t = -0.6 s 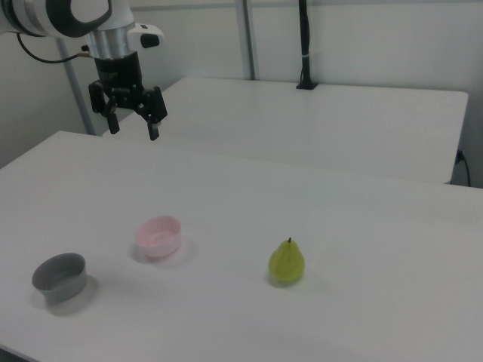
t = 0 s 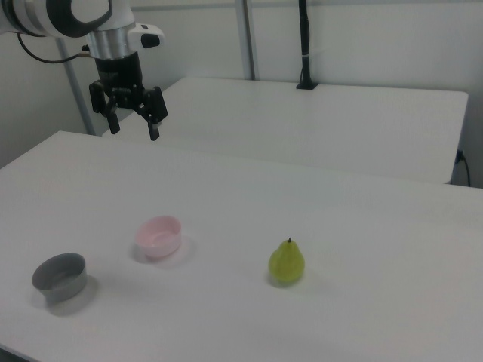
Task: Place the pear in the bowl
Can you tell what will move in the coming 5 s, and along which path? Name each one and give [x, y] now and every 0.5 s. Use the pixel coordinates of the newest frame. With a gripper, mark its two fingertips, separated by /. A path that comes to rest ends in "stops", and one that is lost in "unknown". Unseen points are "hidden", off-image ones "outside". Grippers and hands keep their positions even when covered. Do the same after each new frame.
green pear: [287, 262] [287, 262] [287, 262] [287, 262] [287, 262] [287, 262] [287, 262] [287, 262] [285, 259] [278, 244] [271, 229]
gripper: [154, 139]/[119, 134] [155, 139]/[119, 134] [165, 137]/[130, 132] [210, 138]/[174, 136] [269, 152]/[230, 153] [304, 194]/[264, 189] [300, 232]/[261, 223] [304, 248]/[267, 239] [308, 259]/[271, 251] [301, 259]/[276, 254] [301, 251]/[275, 247]

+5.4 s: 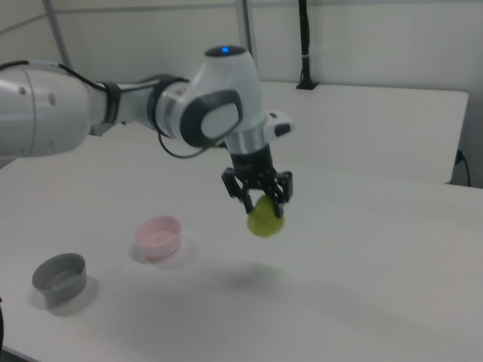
green pear: [266, 216] [220, 185] [174, 153] [157, 161] [154, 189] [152, 216] [154, 223] [156, 230] [158, 234] stops
gripper: [281, 217]/[254, 214] [238, 172]/[210, 170] [185, 144]/[158, 141] [163, 157]/[138, 155] [170, 194]/[147, 191] [163, 217]/[141, 213] [168, 224]/[147, 221] [171, 222]/[144, 218] [170, 199]/[140, 194] [178, 158]/[148, 152] [186, 147]/[155, 139]

